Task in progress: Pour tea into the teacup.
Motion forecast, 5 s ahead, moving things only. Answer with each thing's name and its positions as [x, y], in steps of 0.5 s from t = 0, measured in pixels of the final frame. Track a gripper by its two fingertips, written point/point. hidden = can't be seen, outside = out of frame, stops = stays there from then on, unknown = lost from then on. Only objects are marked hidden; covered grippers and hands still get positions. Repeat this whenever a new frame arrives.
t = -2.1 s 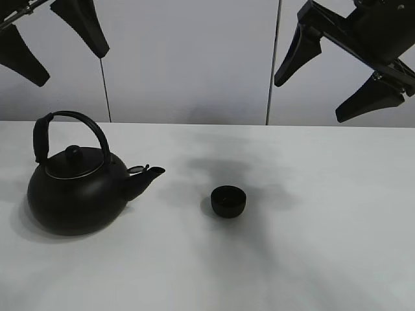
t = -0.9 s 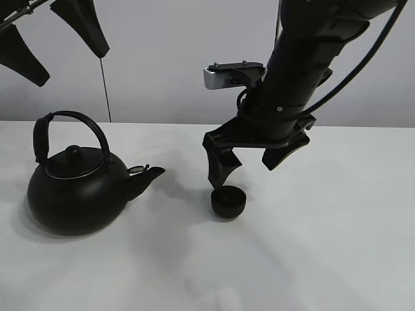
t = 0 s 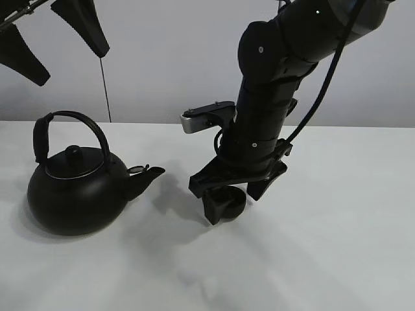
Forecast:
small black teacup: [228, 201] [229, 201] [212, 191] [189, 193] [179, 204] stops
right gripper: [213, 222]/[254, 198] [220, 217]/[251, 201] [204, 209]/[231, 188] [181, 212]/[210, 190] [171, 223]/[199, 200] [159, 223]/[201, 189] [237, 169]/[281, 142] [375, 93]/[414, 78] outside outside outside

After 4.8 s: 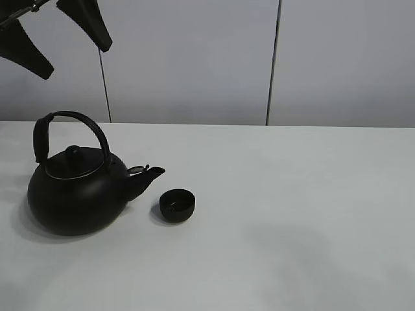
left gripper: [49, 75]/[108, 47] [49, 75]/[108, 47] [49, 73]/[108, 46] [30, 25]/[73, 22] [23, 73]/[59, 72] [29, 144]/[60, 135] [39, 153]/[65, 142] [39, 144]/[64, 135] [40, 143]/[65, 134] [54, 154]/[61, 138] [55, 155]/[58, 137]

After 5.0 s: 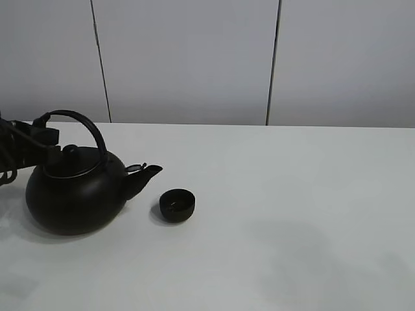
black teapot: [81, 184] [81, 186] [81, 186] [81, 186] [81, 186] [81, 186] [80, 173] [80, 175] [87, 168] [97, 168] [96, 166]
left gripper: [54, 155]/[58, 137] [55, 157]/[60, 137] [55, 157]/[60, 137] [55, 157]/[60, 137] [55, 157]/[60, 137] [55, 157]/[60, 137] [55, 143]/[59, 125] [56, 145]/[61, 126] [65, 138]/[71, 120] [78, 139]/[83, 120] [78, 138]/[83, 119]

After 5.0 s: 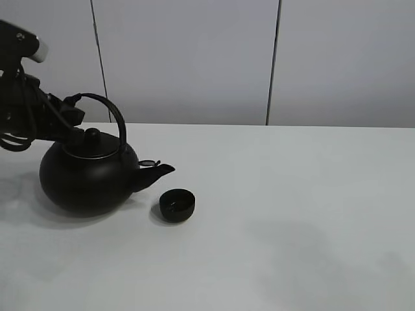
black teapot: [95, 166] [98, 166] [99, 168] [99, 166] [99, 165] [98, 166] [96, 169] [99, 163] [106, 144] [86, 172] [78, 184]
left gripper: [78, 138]/[83, 119] [80, 141]/[87, 119] [80, 143]/[89, 120] [81, 142]/[90, 118] [80, 141]/[90, 117] [78, 143]/[90, 118] [76, 147]/[89, 120] [78, 141]/[92, 114] [84, 117]/[87, 99] [63, 144]/[62, 126] [54, 155]/[51, 138]

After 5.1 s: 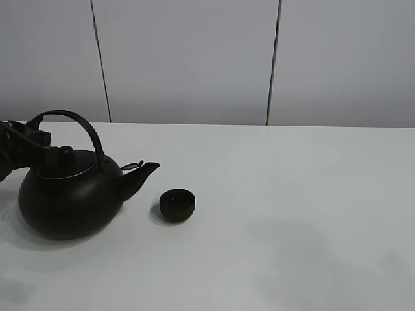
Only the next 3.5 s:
left gripper: [53, 157]/[50, 140] [51, 158]/[48, 141] [47, 155]/[61, 139] [33, 132]/[67, 122] [13, 100]/[54, 97] outside outside outside

